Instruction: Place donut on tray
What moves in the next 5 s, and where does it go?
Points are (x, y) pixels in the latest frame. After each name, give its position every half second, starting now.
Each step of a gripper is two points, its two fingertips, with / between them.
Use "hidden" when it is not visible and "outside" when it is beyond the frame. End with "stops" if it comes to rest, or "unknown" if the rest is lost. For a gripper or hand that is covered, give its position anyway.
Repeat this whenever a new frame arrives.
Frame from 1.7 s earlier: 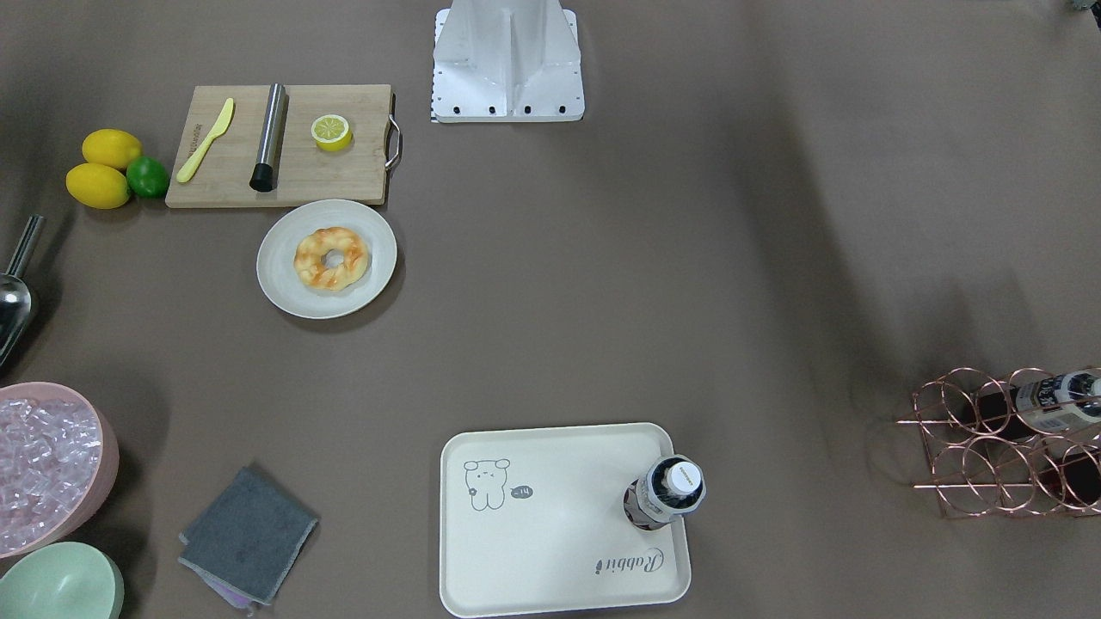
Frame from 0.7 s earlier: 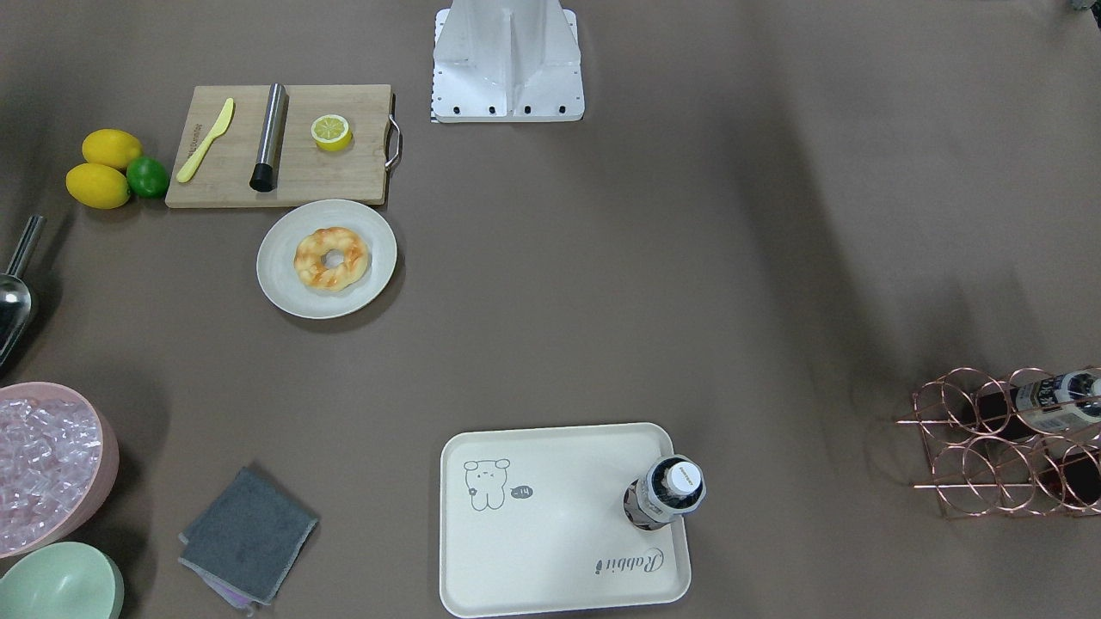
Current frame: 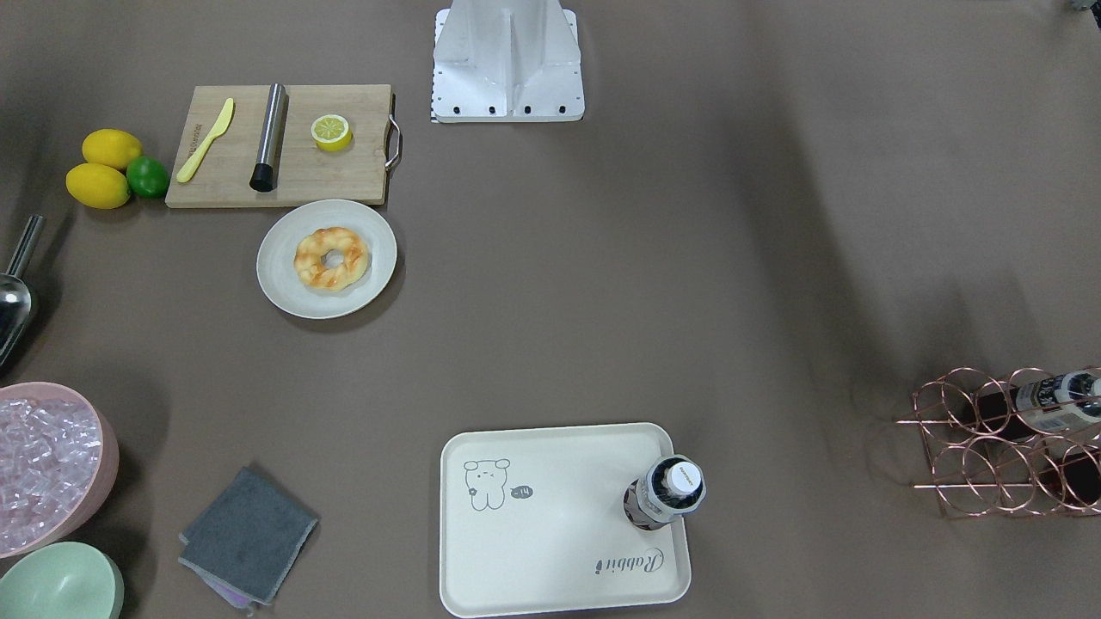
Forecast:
round white plate: (327, 260) (327, 260) (327, 260) (327, 260) (327, 260) (327, 260) (327, 260) (327, 260) (327, 260) (338, 269) (365, 290)
golden donut: (332, 258) (332, 258) (332, 258) (332, 258) (332, 258) (332, 258) (332, 258) (332, 258) (332, 258) (344, 266) (374, 285)
black robot gripper: outside outside outside outside outside (86, 265)/(83, 277) (208, 269)/(205, 281) (250, 268)/(247, 280) (272, 265)/(270, 278) (292, 267)/(290, 279) (306, 275)/(303, 285)

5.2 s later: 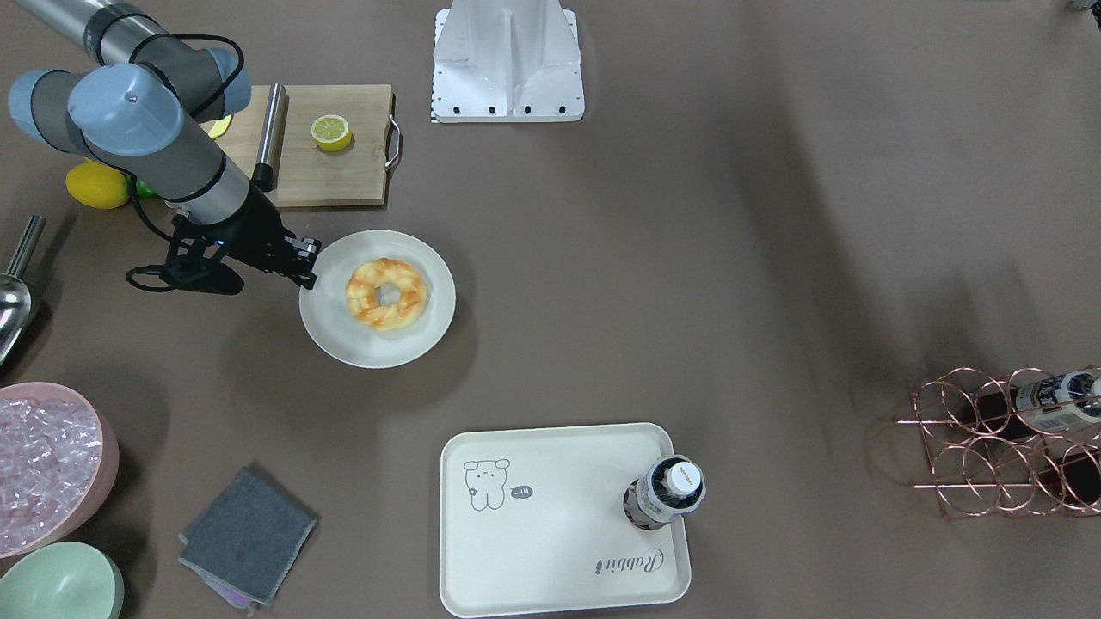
round white plate: (377, 299) (432, 372) (487, 445) (525, 509) (525, 513) (533, 515) (542, 517) stops
golden donut: (387, 294) (442, 367) (497, 440) (535, 502) (535, 508) (544, 510) (552, 512) stops
black robot gripper: (313, 279)/(310, 287) (379, 339)/(373, 347) (444, 399)/(437, 408) (492, 452)/(483, 461) (493, 455)/(484, 464) (495, 452)/(486, 462) (498, 450)/(488, 460) (420, 424)/(410, 435) (281, 380)/(272, 392) (163, 342)/(155, 356) outside

